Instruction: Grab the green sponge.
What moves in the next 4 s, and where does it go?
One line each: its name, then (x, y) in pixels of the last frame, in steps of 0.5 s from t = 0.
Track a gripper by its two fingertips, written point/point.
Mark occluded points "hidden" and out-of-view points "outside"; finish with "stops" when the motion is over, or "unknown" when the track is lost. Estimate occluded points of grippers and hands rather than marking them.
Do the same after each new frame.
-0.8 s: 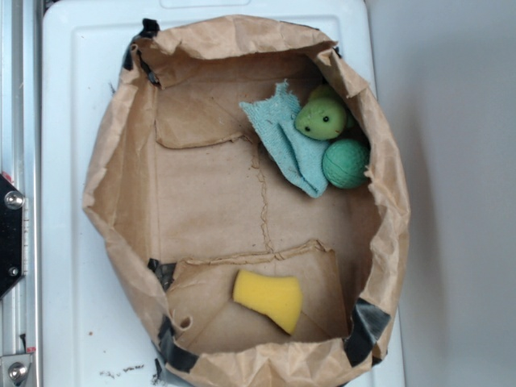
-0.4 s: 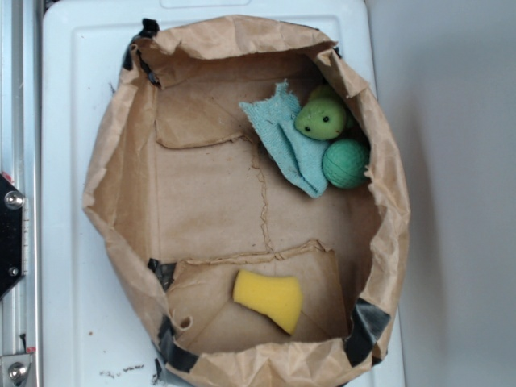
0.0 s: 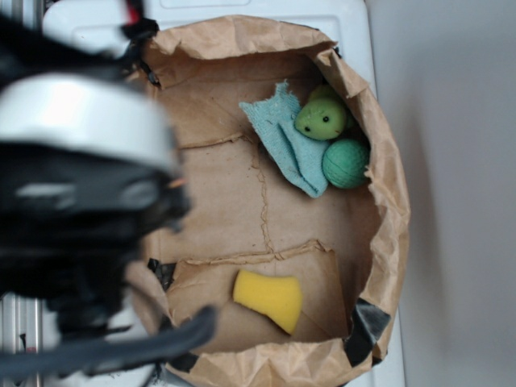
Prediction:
yellow sponge: (269, 299) (269, 299) (269, 299) hidden hidden hidden hidden hidden (272, 216)
robot's right gripper: (122, 157)/(133, 285) (321, 119)/(323, 221) (318, 160)/(301, 247) (297, 232)/(281, 314) (279, 264)/(265, 340) (280, 269)/(271, 324) (278, 278)/(273, 306) (272, 229)/(270, 257) (261, 141)/(263, 174)

